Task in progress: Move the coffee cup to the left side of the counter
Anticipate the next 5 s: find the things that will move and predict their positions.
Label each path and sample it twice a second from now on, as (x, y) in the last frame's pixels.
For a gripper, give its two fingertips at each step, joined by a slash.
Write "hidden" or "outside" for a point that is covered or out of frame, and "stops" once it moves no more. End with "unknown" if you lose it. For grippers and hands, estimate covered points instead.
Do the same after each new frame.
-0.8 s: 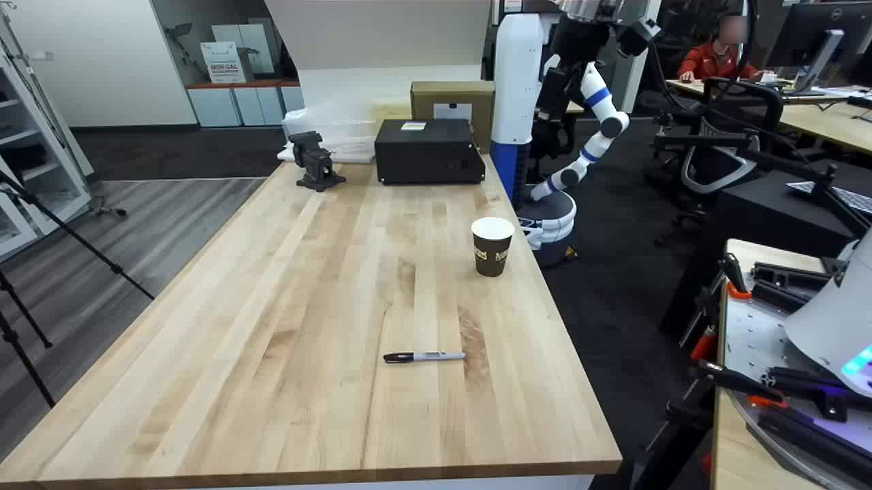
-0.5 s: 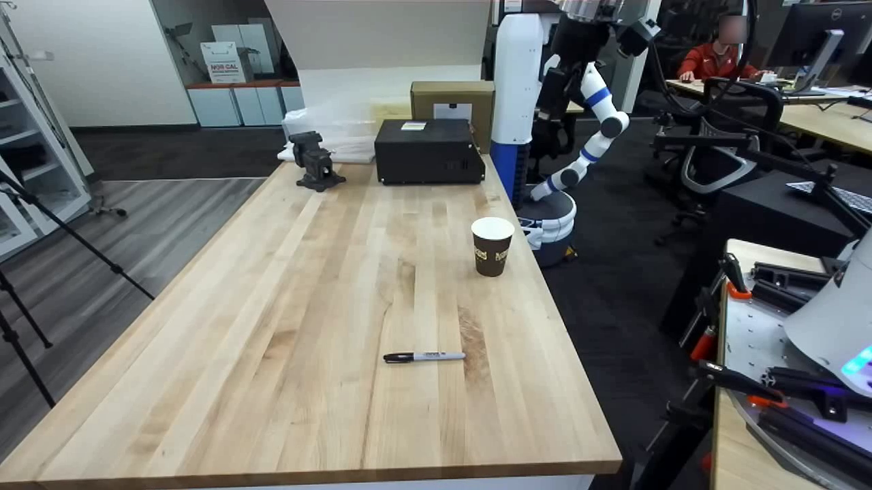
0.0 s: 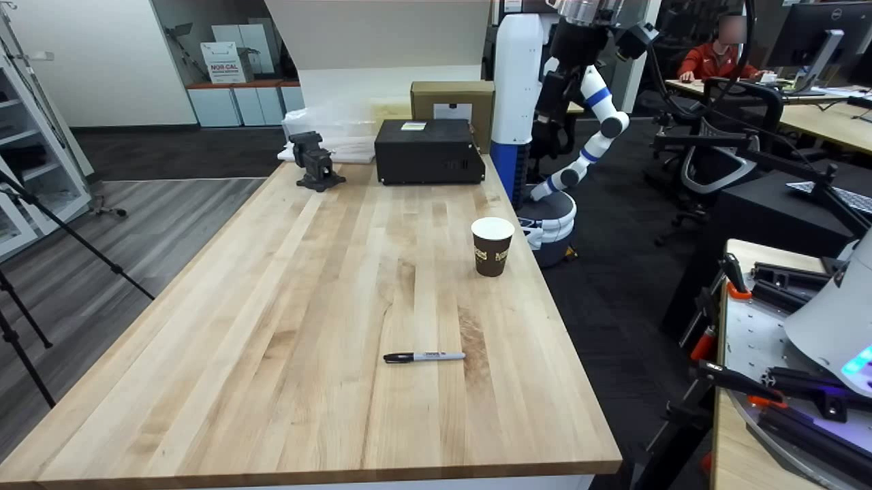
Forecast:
brown paper coffee cup: (492, 246) (492, 246) (492, 246) (492, 246) (486, 253) (479, 261) (468, 285) (457, 311) (446, 336) (451, 354) (455, 365)
black robot gripper: (531, 150)/(535, 144) (520, 173)/(521, 162) (495, 203)/(493, 186) (496, 230)/(506, 213) (490, 238)/(495, 228) (483, 246)/(482, 241) (470, 268)/(468, 264) (456, 292)/(455, 287) (443, 316)/(441, 310) (444, 323)/(442, 306) (446, 320)/(444, 297)

